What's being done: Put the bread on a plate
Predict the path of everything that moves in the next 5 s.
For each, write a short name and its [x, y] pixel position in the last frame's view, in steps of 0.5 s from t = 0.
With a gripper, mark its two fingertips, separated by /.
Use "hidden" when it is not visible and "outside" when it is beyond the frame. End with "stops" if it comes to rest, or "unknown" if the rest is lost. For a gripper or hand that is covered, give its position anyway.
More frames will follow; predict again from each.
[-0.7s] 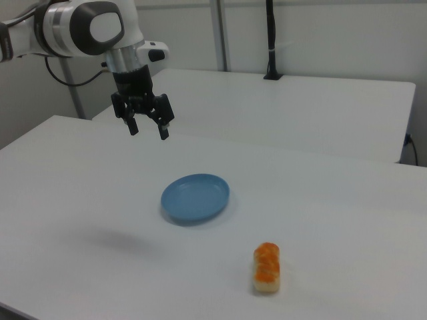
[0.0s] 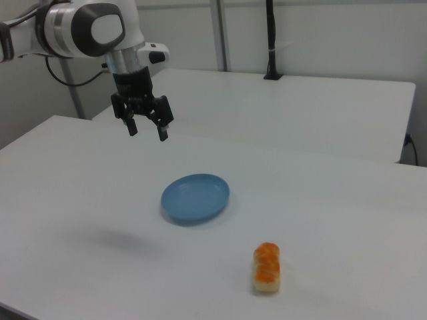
bread roll: [266, 267] [266, 267] [266, 267] [266, 267] [266, 267] [266, 267] [265, 265] [263, 263] [238, 218] [213, 177] [199, 175]
gripper: [163, 139]/[135, 135] [181, 150]/[153, 144] [228, 184]/[197, 175] [268, 213]/[234, 205] [276, 242]/[240, 238] [278, 267]/[242, 264] [274, 274]/[252, 272] [272, 271]/[258, 270] [258, 232]/[244, 230] [219, 182]/[208, 180] [198, 173]/[188, 171]

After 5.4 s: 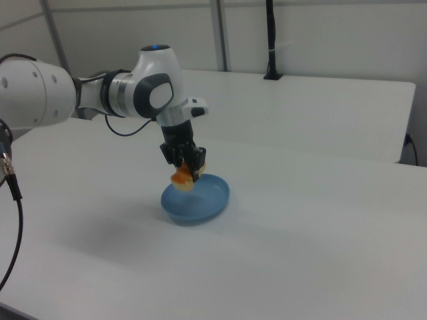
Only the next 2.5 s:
bread roll: [188, 174] [185, 189] [187, 194] [190, 196] stops
gripper: [195, 179]/[185, 177] [192, 195]/[180, 192] [196, 202]/[180, 197] [201, 194]/[179, 186] [190, 164]/[167, 157] [173, 140]/[148, 135]

